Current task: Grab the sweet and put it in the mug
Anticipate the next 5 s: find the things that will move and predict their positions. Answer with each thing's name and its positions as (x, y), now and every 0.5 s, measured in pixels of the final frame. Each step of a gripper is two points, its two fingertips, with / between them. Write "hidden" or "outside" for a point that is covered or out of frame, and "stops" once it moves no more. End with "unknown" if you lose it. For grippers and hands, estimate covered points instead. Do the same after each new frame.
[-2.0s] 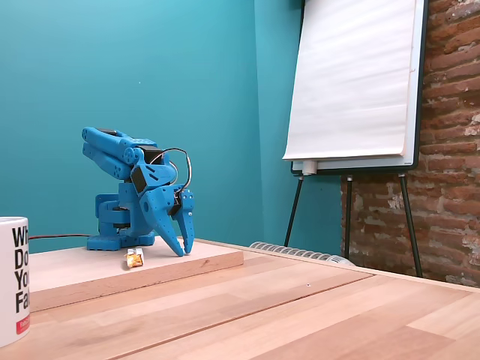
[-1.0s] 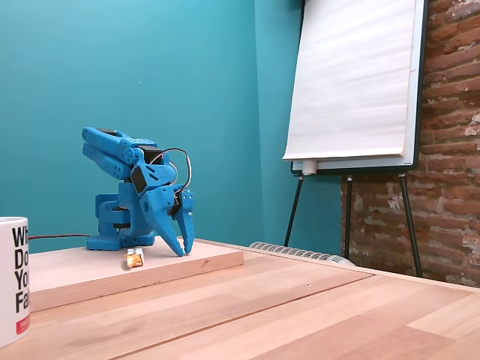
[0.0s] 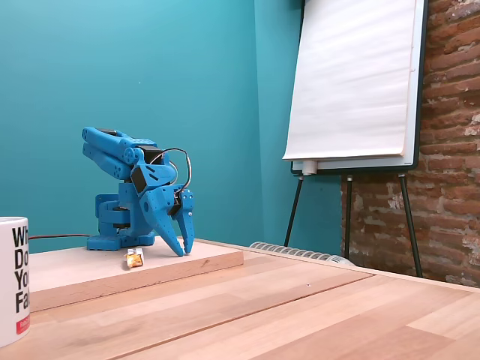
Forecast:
blue robot gripper: (181, 256)/(187, 253) (182, 256)/(188, 253) (180, 250)/(188, 247) (172, 232)/(180, 229) (158, 223)/(174, 219) (146, 230)/(183, 224) (127, 243)/(169, 238) (128, 250)/(171, 244) (128, 249)/(173, 243) (127, 247)/(185, 231) (122, 247)/(187, 228)

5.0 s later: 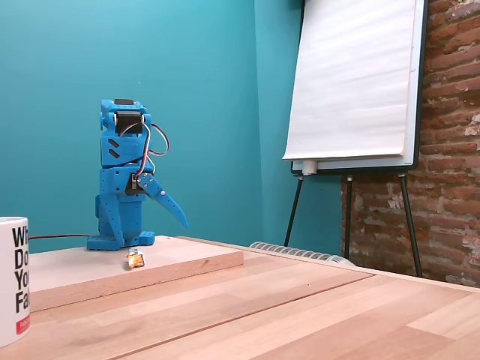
orange and white wrapped sweet: (136, 259) (136, 259) (136, 259) (136, 259) (133, 257) (118, 249) (104, 222) (70, 157) (16, 156) (2, 188) (0, 206)
blue robot gripper: (122, 247)/(187, 228) (109, 246)/(176, 228) (104, 251)/(168, 236) (104, 260)/(162, 249) (104, 265)/(153, 258) (102, 255)/(135, 253) (97, 226)/(118, 227) (61, 161)/(82, 158) (5, 160)/(20, 153) (0, 187)/(0, 181) (0, 200)/(0, 194)

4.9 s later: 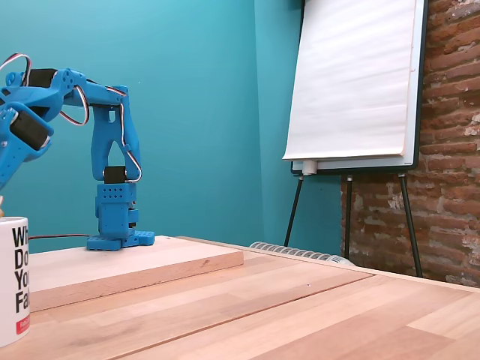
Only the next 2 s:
orange and white wrapped sweet: (0, 204) (0, 214) hidden hidden hidden
blue robot gripper: (0, 201)/(0, 195) (6, 197)/(8, 190) (34, 193)/(50, 187) (127, 235)/(138, 231) (166, 246)/(174, 243)

